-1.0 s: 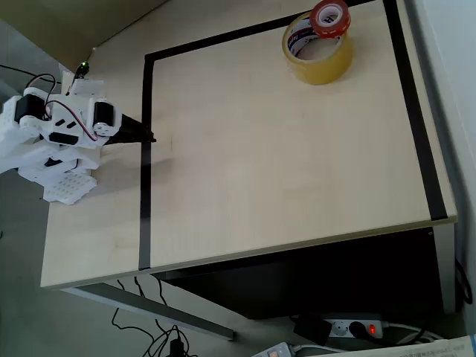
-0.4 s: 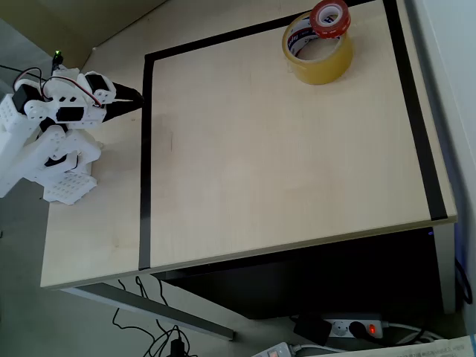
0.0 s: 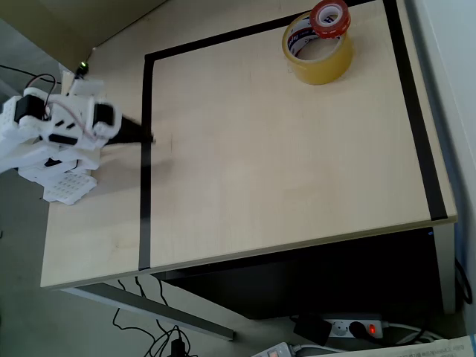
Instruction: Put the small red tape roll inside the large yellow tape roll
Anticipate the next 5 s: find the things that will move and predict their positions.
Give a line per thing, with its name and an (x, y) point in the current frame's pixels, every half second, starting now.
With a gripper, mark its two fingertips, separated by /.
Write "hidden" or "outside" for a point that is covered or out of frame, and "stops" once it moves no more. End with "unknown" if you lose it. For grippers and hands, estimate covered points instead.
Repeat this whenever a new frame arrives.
gripper: (154, 137)/(154, 136) (138, 103)/(138, 103) (173, 49)/(173, 49) outside outside outside outside outside (326, 7)/(326, 7) (327, 11)/(327, 11) (330, 23)/(330, 23)

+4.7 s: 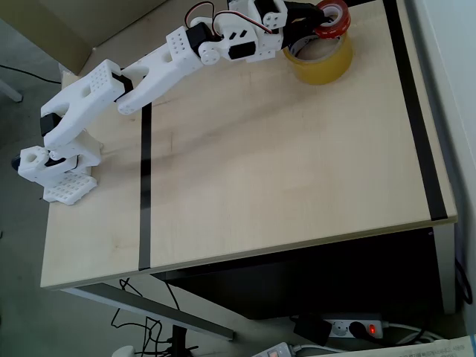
small red tape roll: (330, 19) (330, 19) (330, 19) (330, 20) (329, 20) (321, 33) (321, 40) (322, 46) stops
gripper: (328, 14)/(328, 14) (329, 22)/(329, 22) (328, 24)/(328, 24) (327, 24)/(327, 24) (325, 25)/(326, 25) (321, 30)/(321, 30) (308, 35)/(308, 35) (261, 8)/(261, 8) outside (167, 58)/(167, 58) (168, 162)/(168, 162)

